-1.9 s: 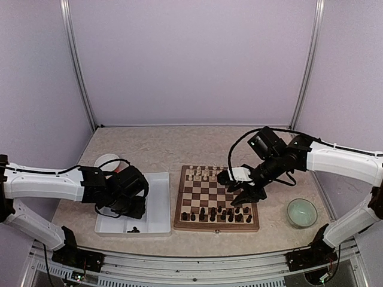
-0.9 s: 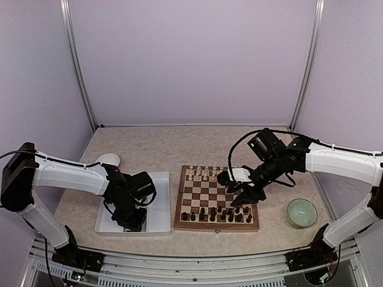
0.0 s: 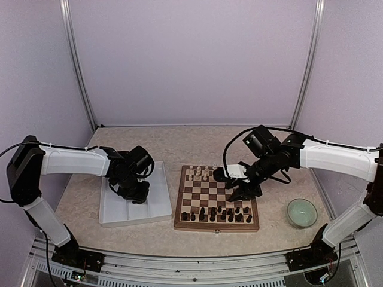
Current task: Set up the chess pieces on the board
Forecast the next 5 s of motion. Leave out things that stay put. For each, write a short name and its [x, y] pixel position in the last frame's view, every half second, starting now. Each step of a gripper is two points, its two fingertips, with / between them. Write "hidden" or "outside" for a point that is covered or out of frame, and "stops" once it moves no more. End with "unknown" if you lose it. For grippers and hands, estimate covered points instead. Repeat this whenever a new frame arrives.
black pawn: hidden hidden hidden hidden hidden hidden [148, 194] [162, 198] hidden hidden hidden
robot's left gripper: [138, 199]/[144, 200] [136, 196]/[144, 197] [133, 198]/[142, 199] [133, 206]/[139, 207] [137, 205]/[139, 205] [139, 199]/[140, 199] [151, 193]/[152, 194] [150, 188]/[155, 190] [159, 196]/[166, 197] [164, 202]/[171, 203] [166, 200]/[169, 201]
robot's right gripper: [229, 200]/[227, 188] [219, 171]/[221, 157] [219, 177]/[220, 163] [218, 179]/[219, 166] [219, 181]/[219, 167] [196, 172]/[196, 162] [173, 183]/[173, 178] [174, 187]/[173, 183] [188, 174]/[188, 169] [195, 170]/[195, 166] [194, 170]/[194, 165]

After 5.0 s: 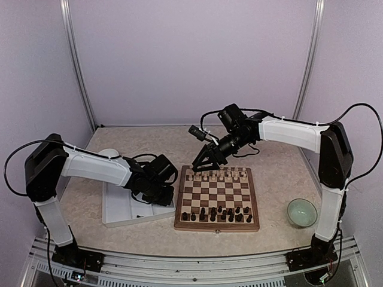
black pawn: hidden [177, 182] [181, 185] [183, 186] [184, 186] [187, 185] [195, 188] [193, 198] [194, 207] stops
robot's left gripper: [165, 201]/[169, 201] [172, 184]/[175, 185] [180, 189]/[183, 191] [182, 189]/[184, 191] [182, 187]/[185, 189] [176, 185]/[184, 192] [128, 147]/[155, 157] [90, 125]/[115, 122] [96, 134]/[118, 131] [103, 135]/[124, 133] [105, 135]/[125, 133]
robot's right gripper: [194, 170]/[194, 165] [194, 169]/[194, 165] [187, 181]/[185, 177] [186, 183]/[185, 182] [185, 185]/[184, 184] [185, 184]/[185, 183] [199, 184]/[199, 182] [193, 196]/[193, 195] [194, 206]/[194, 205] [194, 210]/[194, 208] [195, 211]/[194, 207]

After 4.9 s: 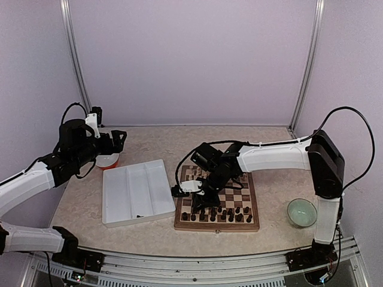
black pawn: [140, 216] [140, 216] [140, 216] [140, 216] [140, 217] [141, 218] [140, 219] [139, 218] [138, 212] [140, 205] [159, 184]
robot's left gripper: [105, 135]/[125, 133] [107, 137]/[125, 135] [124, 174]/[136, 171] [133, 207]/[148, 206] [136, 218]/[149, 219] [139, 211]/[142, 211] [136, 198]/[146, 199] [134, 219]/[145, 222] [131, 209]/[138, 211] [132, 205]/[139, 207] [153, 176]/[158, 175]
robot's right gripper: [195, 211]/[194, 207] [194, 210]/[193, 204] [205, 176]/[205, 168] [210, 173]/[210, 166] [210, 174]/[210, 167] [210, 173]/[210, 166] [209, 173]/[208, 166] [209, 173]/[209, 166] [209, 174]/[209, 167] [209, 174]/[209, 167] [201, 168]/[200, 159]

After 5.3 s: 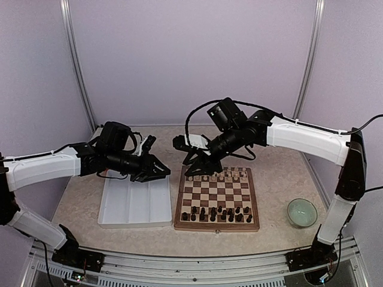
black pawn: [169, 172] [178, 163] [178, 162] [178, 161] [182, 168] [187, 187] [186, 200] [185, 205] [186, 208] stops
robot's left gripper: [165, 175]/[169, 173] [175, 168]/[178, 164] [176, 168]/[178, 163] [177, 165]/[179, 160] [169, 172]/[176, 157] [125, 129]/[146, 127] [109, 130]/[133, 134] [105, 122]/[129, 125] [106, 122]/[130, 125] stops
robot's right gripper: [187, 174]/[186, 163] [179, 174]/[178, 164] [177, 169]/[177, 158] [176, 168]/[175, 162] [178, 166]/[178, 163] [189, 190]/[189, 187] [186, 202]/[185, 199] [186, 207]/[185, 204] [186, 209]/[185, 206] [187, 211]/[186, 206] [188, 207]/[186, 201]

